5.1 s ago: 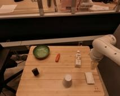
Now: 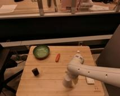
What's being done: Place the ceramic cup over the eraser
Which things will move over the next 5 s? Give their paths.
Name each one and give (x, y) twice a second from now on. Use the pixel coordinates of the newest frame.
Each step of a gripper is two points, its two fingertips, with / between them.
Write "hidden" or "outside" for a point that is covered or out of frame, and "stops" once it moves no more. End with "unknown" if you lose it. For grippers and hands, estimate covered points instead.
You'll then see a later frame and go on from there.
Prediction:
white ceramic cup: (67, 81) (67, 81) (68, 82) (68, 82) (67, 83) (66, 83) (62, 84) (61, 84) stops
robot's right gripper: (76, 83)/(66, 72) (76, 84)/(66, 73) (76, 84)/(66, 73) (74, 82)/(67, 74) (72, 80)/(69, 77) (70, 77)/(69, 76) (69, 76)/(67, 74) (69, 79)/(63, 74) (72, 81)/(60, 71) (72, 81)/(59, 71) (70, 82)/(57, 74)

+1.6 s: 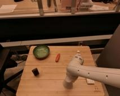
white ceramic cup: (68, 82) (67, 83) (65, 83) (62, 84) stops
robot's right gripper: (74, 82)/(68, 75) (72, 80)/(70, 77) (69, 77)/(68, 76) (69, 76)/(67, 74) (70, 80)/(61, 74) (72, 81)/(60, 71) (72, 81)/(59, 72) (70, 82)/(57, 75) (68, 85)/(55, 78) (66, 86)/(54, 80) (63, 83)/(59, 81)

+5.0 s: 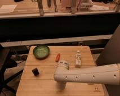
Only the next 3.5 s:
white ceramic cup: (61, 83) (61, 82) (60, 80) (57, 77) (55, 75) (52, 72) (49, 69) (47, 67)
robot's right gripper: (63, 83)/(59, 81) (61, 81)/(60, 81) (60, 78)/(59, 78) (57, 75)/(56, 75) (55, 73)/(54, 72) (52, 70)/(51, 70) (50, 67)/(49, 67) (46, 66)/(45, 65)

